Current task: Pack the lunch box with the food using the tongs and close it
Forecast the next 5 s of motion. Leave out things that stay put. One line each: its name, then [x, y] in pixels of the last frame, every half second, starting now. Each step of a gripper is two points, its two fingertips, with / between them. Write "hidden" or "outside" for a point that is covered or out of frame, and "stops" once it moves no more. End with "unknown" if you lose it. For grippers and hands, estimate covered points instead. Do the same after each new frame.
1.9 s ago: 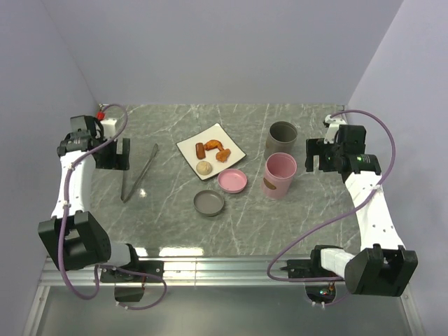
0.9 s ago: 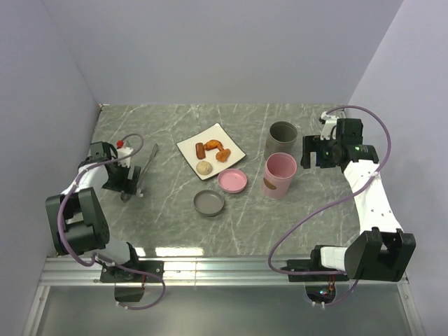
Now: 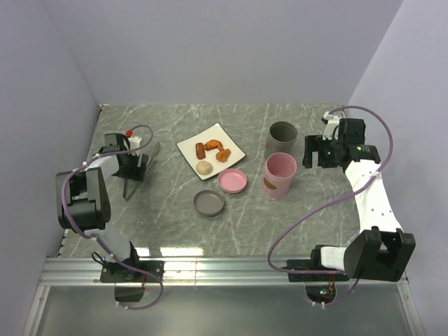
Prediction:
metal tongs: [138, 169] [137, 167] [138, 155] [147, 146] [165, 151] [179, 162] [183, 168] [183, 171] [183, 172] [184, 160] [202, 148]
round cream bun: [204, 168] [204, 168] [204, 168] [204, 168] [204, 168] [204, 168] [204, 168] [204, 168] [205, 168] [208, 153] [235, 138]
robot's left gripper: [125, 175]/[144, 179] [126, 172]/[143, 175] [126, 164]/[141, 166] [137, 148]/[150, 151] [155, 150]/[167, 157] [170, 164]/[181, 172] [172, 166]/[184, 174] [173, 171]/[185, 179] [177, 173]/[185, 179] [177, 164]/[184, 169] [194, 147]/[200, 154]
robot's right gripper: [304, 163]/[327, 161] [304, 163]/[327, 161] [303, 160]/[326, 158] [298, 151]/[321, 146] [297, 146]/[321, 140] [303, 151]/[327, 146] [303, 152]/[328, 147] [302, 153]/[326, 148] [302, 153]/[326, 148] [302, 153]/[326, 148] [308, 144]/[334, 142]

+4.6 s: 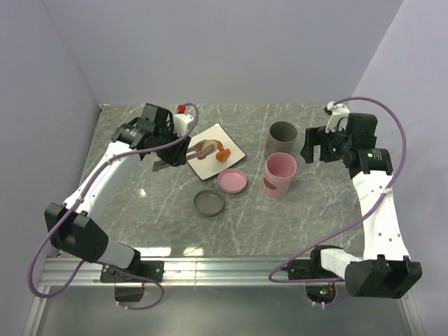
metal tongs: [185, 155] [209, 149] [238, 160] [246, 160] [244, 156] [202, 135] [182, 152] [190, 157] [197, 158] [200, 157] [202, 156]
round cream bun: [209, 147] [245, 139] [275, 160] [279, 160] hidden hidden hidden hidden hidden hidden hidden
robot's left gripper: [179, 157]/[186, 162] [203, 149]/[208, 157] [234, 159]/[237, 168] [240, 158]/[245, 168] [241, 153]/[247, 166] [191, 134]/[201, 142] [172, 153]/[183, 160] [182, 159]/[192, 165] [189, 158]/[199, 164] [194, 156]/[202, 163] [196, 157]/[203, 162]
robot's right gripper: [302, 152]/[326, 148] [312, 139]/[338, 137] stops

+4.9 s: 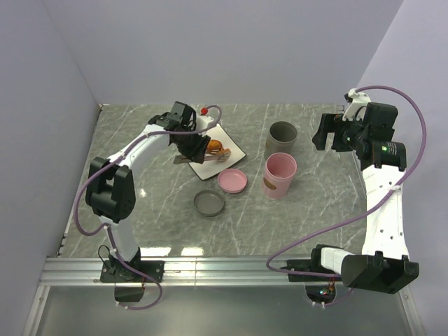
metal tongs: [202, 156] [201, 155] [203, 136] [233, 125] [252, 125] [255, 127] [253, 125] [203, 123] [179, 147] [180, 161] [189, 162]
orange fried chicken piece: [224, 155] [223, 153] [228, 132] [263, 118] [282, 121] [286, 124] hidden hidden hidden hidden hidden
robot's left gripper: [196, 157]/[203, 162] [196, 156]/[202, 160] [198, 139]/[204, 144] [230, 119]/[235, 125] [246, 127]/[252, 133] [250, 129]/[256, 136] [248, 125]/[257, 134] [189, 119]/[200, 125] [170, 152]/[181, 154] [173, 163]/[184, 166] [181, 164]/[193, 168]
robot's right gripper: [314, 139]/[340, 138] [314, 139]/[340, 138] [314, 139]/[339, 138] [315, 139]/[341, 139] [322, 138]/[349, 142] [324, 137]/[351, 142] [328, 137]/[355, 142] [327, 138]/[354, 142] stops

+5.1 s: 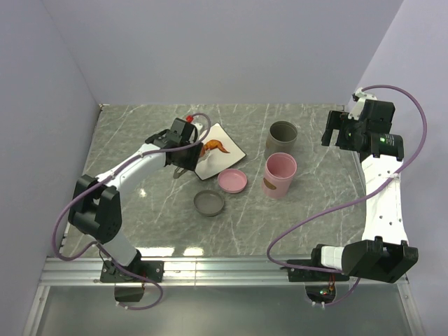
metal tongs: [192, 162] [188, 160] [182, 155] [191, 144] [225, 128] [247, 132] [256, 136] [262, 130] [232, 120] [193, 130] [184, 141]
brown sausage: [202, 150] [199, 148] [195, 144] [207, 130] [253, 111] [277, 120] [285, 125] hidden hidden hidden hidden
robot's left gripper: [183, 163]/[194, 167] [178, 162]/[187, 164] [176, 160]/[183, 161] [182, 149]/[189, 151] [218, 126]/[225, 131] [244, 136]/[250, 141] [251, 137]/[256, 142] [252, 131]/[262, 139] [227, 124]/[236, 132] [182, 129]/[190, 138] [177, 140]/[184, 149]

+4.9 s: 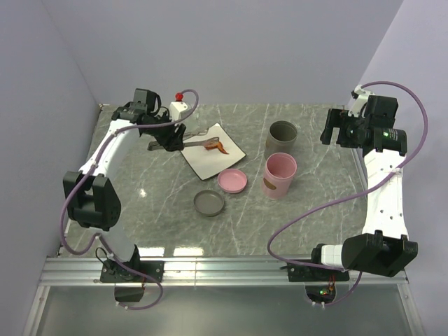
metal tongs: [184, 141] [186, 146] [186, 144] [186, 146] [184, 144] [186, 134] [197, 117] [220, 120] [244, 123] [253, 129] [255, 128]
orange chicken wing: [216, 146] [216, 144] [216, 146] [217, 145] [216, 141] [220, 129] [232, 109] [256, 112] [280, 115] [288, 122] [289, 121]
robot's left gripper: [177, 139]/[184, 148] [179, 147]/[185, 154] [180, 145]/[185, 152] [180, 147]/[185, 152] [181, 148]/[185, 152] [180, 142]/[183, 146] [191, 120]/[194, 124] [224, 126]/[227, 131] [242, 125]/[246, 130] [249, 131]/[253, 135] [250, 131]/[254, 136]

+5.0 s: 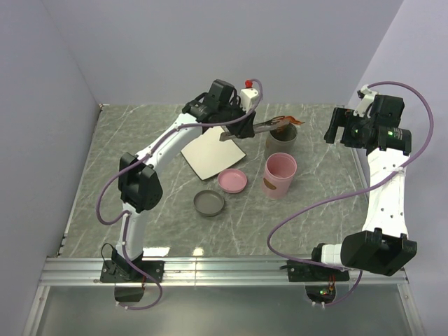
metal tongs: [255, 128] [257, 127] [207, 98] [151, 119] [137, 140] [137, 151] [139, 155] [143, 162] stops
robot's left gripper: [250, 130]/[254, 136] [249, 127]/[256, 135] [206, 104]/[214, 109] [140, 120]/[149, 121] [130, 143]/[140, 144] [131, 155]/[142, 155] [130, 161]/[143, 162] [132, 167]/[148, 169] [128, 153]/[148, 156] [179, 140]/[188, 159] [225, 172]/[221, 190]
robot's right gripper: [326, 137]/[352, 141] [326, 137]/[352, 141] [325, 136]/[350, 140] [324, 137]/[349, 141] [324, 139]/[349, 142] [324, 140]/[350, 142] [324, 140]/[350, 142] [324, 140]/[350, 142] [325, 139]/[351, 142] [321, 140]/[347, 142] [320, 144]/[345, 146]

